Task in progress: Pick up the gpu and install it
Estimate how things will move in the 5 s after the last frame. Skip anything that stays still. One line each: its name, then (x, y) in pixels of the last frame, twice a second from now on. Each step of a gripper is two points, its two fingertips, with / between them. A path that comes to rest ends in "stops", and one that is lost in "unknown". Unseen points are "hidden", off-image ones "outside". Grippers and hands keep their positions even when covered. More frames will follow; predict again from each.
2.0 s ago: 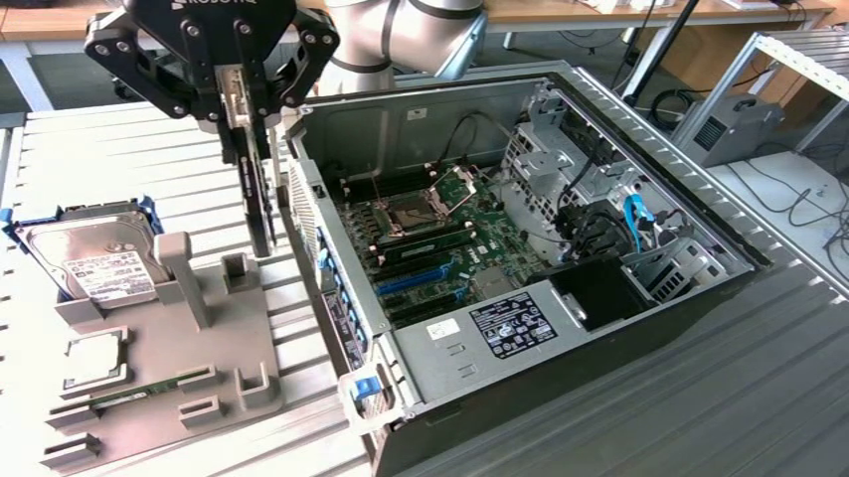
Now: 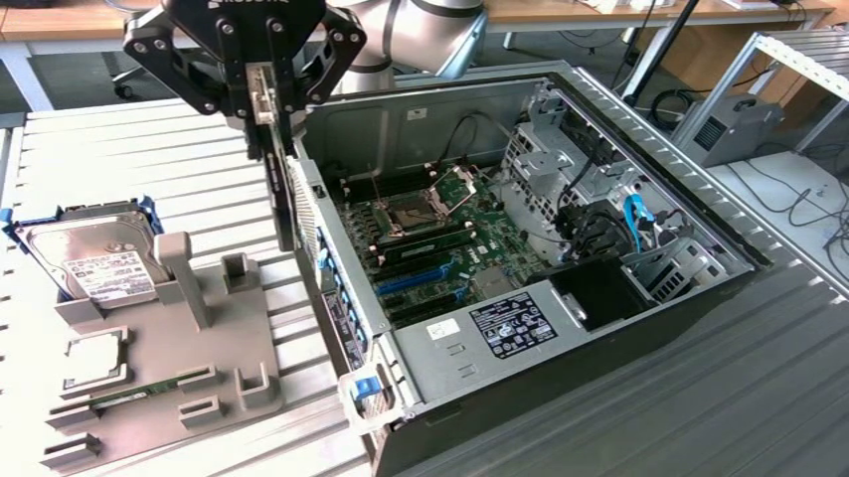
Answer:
graphics card with black fan: (276, 164) (284, 163) (290, 162) (296, 162) (302, 161) (308, 160) (314, 159) (321, 159) (327, 158) (333, 157) (340, 156)
black two-finger gripper: (256, 158)/(288, 154) (263, 157)/(295, 153) (269, 156)/(301, 152) (275, 155)/(306, 151) (280, 154)/(312, 150) (287, 153)/(317, 149) (293, 152)/(324, 148) (300, 151)/(330, 147) (306, 150)/(336, 146) (313, 149)/(343, 145) (320, 148)/(349, 144)

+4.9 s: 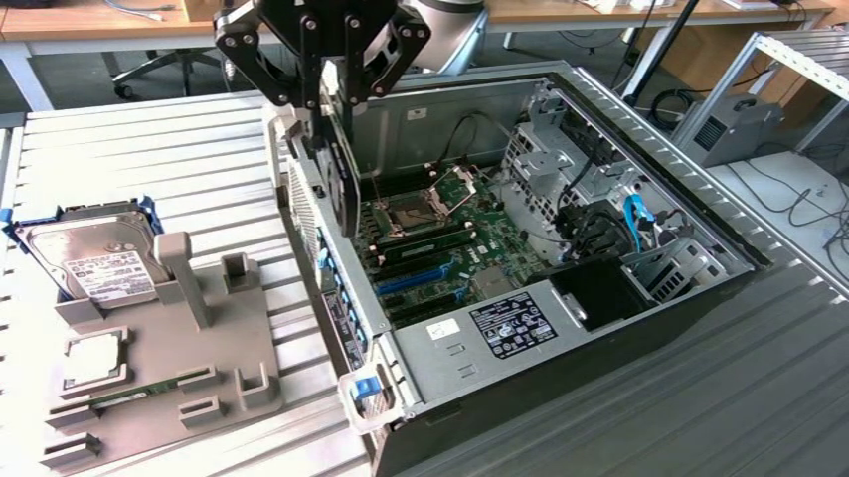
graphics card with black fan: (338, 156) (346, 156) (358, 154) (393, 148) (432, 140) (452, 135) (464, 132) (468, 130) (473, 129) (476, 128) (479, 127)
black two-finger gripper: (318, 148)/(348, 144) (326, 147)/(355, 143) (338, 145)/(367, 141) (375, 139)/(402, 135) (418, 131)/(442, 127) (437, 126)/(460, 122) (450, 122)/(473, 118) (455, 121)/(477, 117) (459, 121)/(482, 117) (464, 120)/(486, 116) (468, 119)/(489, 115)

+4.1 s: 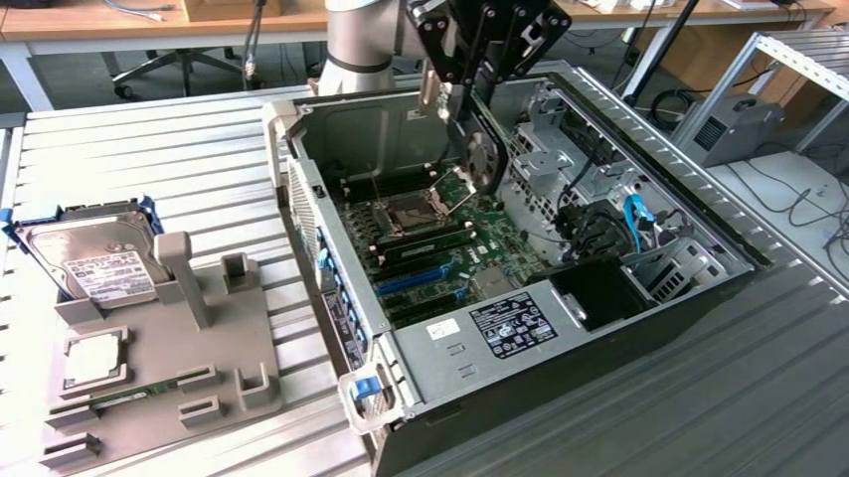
graphics card with black fan: (474, 129) (477, 128) (480, 126) (483, 125) (485, 125) (486, 125) (486, 125) (486, 125) (488, 127) (491, 129) (495, 129)
black two-finger gripper: (460, 121)/(483, 117) (464, 120)/(486, 116) (468, 118)/(489, 115) (472, 117)/(492, 113) (474, 116)/(494, 112) (475, 116)/(495, 112) (475, 117)/(495, 113) (475, 118)/(495, 115) (477, 120)/(497, 116) (480, 122)/(500, 118) (484, 122)/(504, 118)

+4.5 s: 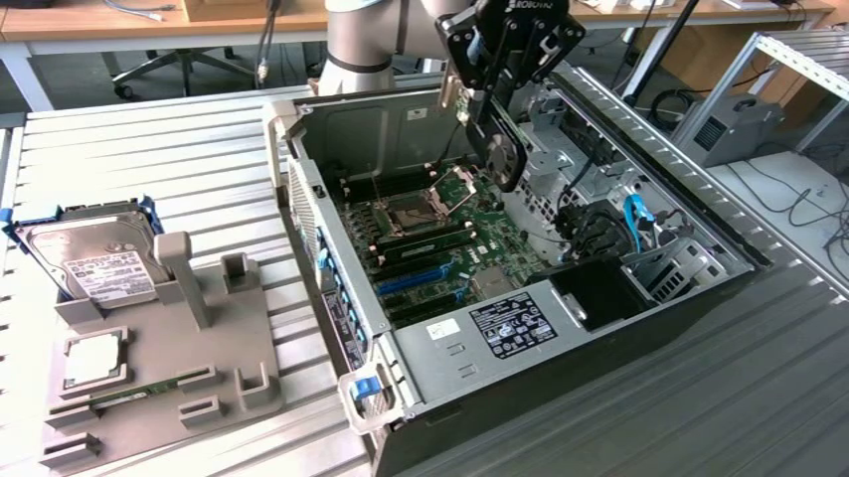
graphics card with black fan: (491, 129) (495, 129) (499, 129) (503, 129) (506, 129) (510, 129) (514, 129) (519, 128) (523, 127) (527, 127) (531, 127)
black two-finger gripper: (480, 122)/(500, 118) (484, 122)/(504, 118) (489, 123)/(508, 119) (493, 123)/(511, 119) (497, 124)/(514, 120) (501, 125)/(518, 121) (505, 125)/(522, 121) (509, 125)/(527, 121) (514, 125)/(531, 121) (519, 125)/(535, 121) (523, 125)/(539, 121)

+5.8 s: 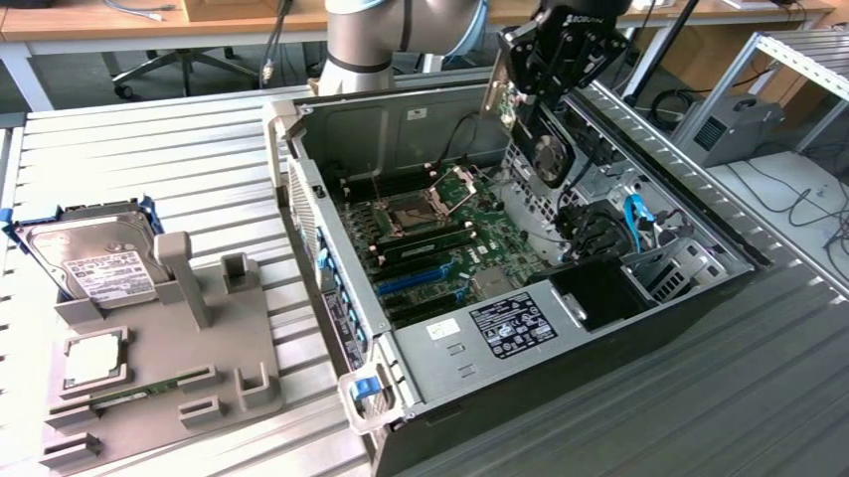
graphics card with black fan: (537, 126) (542, 126) (546, 126) (551, 126) (555, 125) (559, 124) (563, 123) (567, 123) (572, 123) (576, 123) (579, 122)
black two-finger gripper: (531, 125)/(545, 121) (535, 125)/(550, 120) (540, 125)/(554, 120) (545, 125)/(558, 119) (550, 124)/(563, 119) (554, 123)/(567, 118) (558, 122)/(571, 117) (563, 122)/(575, 117) (568, 122)/(580, 117) (572, 122)/(584, 117) (575, 122)/(587, 117)

